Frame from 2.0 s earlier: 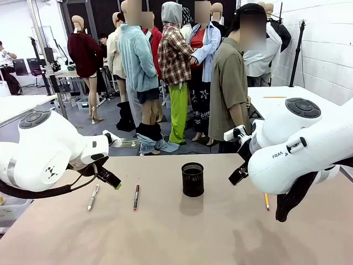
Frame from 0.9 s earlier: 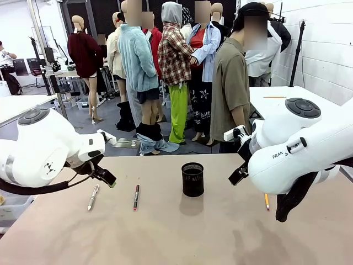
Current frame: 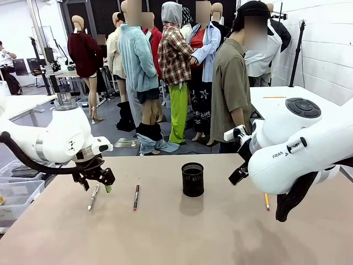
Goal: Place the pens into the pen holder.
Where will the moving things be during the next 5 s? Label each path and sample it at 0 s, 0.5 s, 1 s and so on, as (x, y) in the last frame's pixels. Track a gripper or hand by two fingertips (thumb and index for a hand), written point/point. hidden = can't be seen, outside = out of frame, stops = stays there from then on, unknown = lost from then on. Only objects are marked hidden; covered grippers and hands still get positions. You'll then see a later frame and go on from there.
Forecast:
silver pen: (93, 197) (93, 197) (94, 197) (96, 197) (101, 191) (115, 193) (121, 197) stops
grey pen with white tip: hidden hidden hidden hidden hidden hidden (297, 91) (274, 90) hidden hidden hidden
hand on the left: outside outside outside (260, 116)/(262, 119) (280, 107)/(285, 109) outside (296, 89)/(298, 91) (277, 89)/(279, 91) (265, 88)/(268, 90) (269, 88)/(272, 91) (273, 90)/(277, 93)
robot's left gripper: (109, 191)/(88, 189) (107, 196)/(87, 195) (102, 197)/(90, 196) (96, 198)/(93, 198) (99, 196)/(97, 196) (112, 175)/(112, 175) (118, 182)/(117, 181) (123, 188)/(115, 183) (133, 192)/(119, 184) (131, 197)/(117, 189) (127, 196)/(120, 192)

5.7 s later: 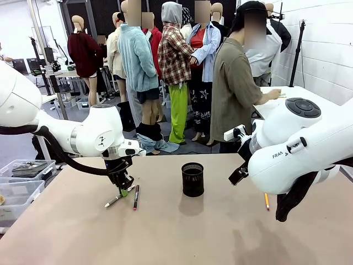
silver pen: (120, 196) (131, 181) (143, 166) (155, 152) (175, 147) (194, 147) (198, 151) (197, 161) (195, 172) stops
orange pencil: (275, 97) (275, 97) (275, 97) (275, 97) (275, 97) (268, 98) (257, 100) (244, 106) (233, 116) (232, 125) (236, 132)
dark pen with blue end: hidden hidden hidden hidden hidden hidden hidden (245, 107) (234, 117) (233, 124) hidden
hand on the left: (280, 92)/(285, 96) (278, 92)/(282, 96) (276, 93)/(279, 96) (276, 94)/(279, 95) (281, 89)/(286, 91) (271, 92)/(275, 94) (252, 109)/(253, 113) (216, 129)/(214, 135) (184, 147)/(181, 151) (187, 153)/(183, 157) (183, 156)/(180, 161)
hand on the right: outside outside outside outside outside (265, 97)/(269, 100) (256, 100)/(259, 103) (240, 106)/(242, 110) (227, 116)/(230, 120) (227, 125)/(229, 130) (232, 131)/(234, 136)
robot's left gripper: (125, 195)/(123, 194) (124, 195)/(122, 193) (130, 178)/(129, 177) (157, 151)/(156, 149) (177, 147)/(177, 146) (199, 144)/(198, 143) (203, 150)/(203, 149) (199, 154)/(199, 153) (196, 155)/(194, 151) (164, 148)/(159, 144) (125, 188)/(116, 184)

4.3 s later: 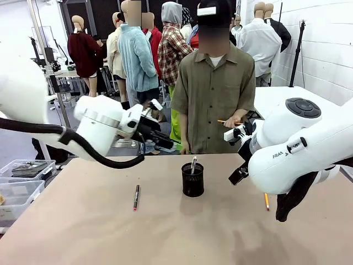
black marker with red ends: (136, 198) (136, 198) (136, 198) (136, 198) (136, 198) (136, 198) (136, 198) (136, 198) (137, 197) (137, 196) (139, 191)
orange pencil: (231, 123) (234, 130) (228, 133) (221, 134) (221, 134) (223, 134) (227, 133) (231, 132) (230, 131) (228, 130) (217, 141)
dark pen with blue end: (233, 124) hidden (224, 135) (223, 136) (224, 136) (224, 136) hidden hidden hidden (228, 130) (218, 142)
hand on the right: (224, 123)/(227, 127) (230, 129)/(232, 133) (223, 133)/(226, 137) (217, 135)/(220, 139) (217, 135)/(220, 139) (219, 135)/(222, 139) (223, 134)/(225, 138) (226, 133)/(229, 137) (224, 132)/(227, 136) (222, 131)/(224, 134) (210, 138)/(213, 141)
robot's left gripper: (183, 148)/(179, 144) (140, 163)/(133, 159) (113, 191)/(103, 187) (145, 178)/(134, 176) (147, 184)/(133, 183) (147, 192)/(132, 190) (146, 196)/(131, 194) (142, 198)/(131, 197) (138, 197)/(136, 197) (139, 197)/(136, 196) (141, 187)/(139, 186)

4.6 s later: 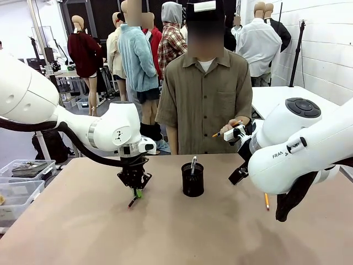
black marker with red ends: (137, 196) (140, 190) (142, 183) (139, 178) (123, 175) (117, 169) (139, 157) (153, 150) (164, 148) (175, 150) (185, 152)
orange pencil: (227, 129) (214, 144) (201, 158) (191, 170) (188, 174) (188, 174) (188, 174) (188, 174) (189, 175) (191, 175) (192, 175)
dark pen with blue end: (228, 130) (215, 145) (202, 160) (193, 173) (191, 179) stops
hand on the right: (221, 131)/(224, 134) (207, 140)/(211, 143) (193, 150)/(198, 152) (195, 150)/(198, 153) (221, 145)/(221, 150) outside outside outside outside outside outside
robot's left gripper: (139, 196)/(137, 195) (142, 186)/(140, 185) (149, 180)/(148, 179) (145, 181)/(145, 179) (119, 178)/(120, 176) (113, 173)/(114, 171) (145, 156)/(145, 155) (150, 154)/(151, 153) (171, 145)/(172, 143) (189, 150)/(190, 149) (189, 153)/(190, 151)

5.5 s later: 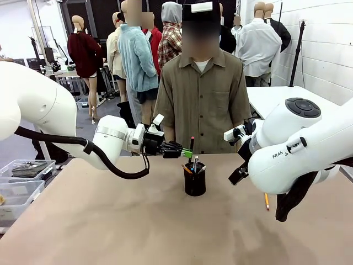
black marker with red ends: (190, 155) (193, 164) (194, 173) stops
robot's left gripper: (192, 155)/(192, 154) (193, 157)/(193, 155) (176, 154)/(177, 148) (133, 161)/(128, 157) (105, 175)/(93, 174) stops
robot's right gripper: (251, 170)/(233, 182) (251, 170)/(233, 182) (251, 170)/(233, 182) (251, 170)/(233, 182) (251, 170)/(233, 182) (251, 170)/(233, 182) (254, 170)/(236, 182) (276, 165)/(255, 173) (278, 175)/(256, 181) (274, 183)/(252, 187) (274, 189)/(255, 192)

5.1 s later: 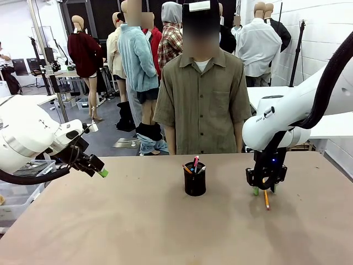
yellow pencil with eraser: (266, 194) (259, 189) (252, 184) (237, 168) (218, 145) (215, 143) (206, 141) (198, 142) (195, 147) (193, 151) (191, 155)
robot's right gripper: (273, 192)/(256, 193) (265, 193)/(261, 193) (258, 191)/(257, 191) (241, 171)/(240, 172) (217, 145)/(217, 146) (217, 149)/(218, 150) (205, 140)/(205, 141) (197, 144)/(197, 145) (194, 148)/(194, 149) (193, 153)/(193, 154) (190, 155)/(190, 156)

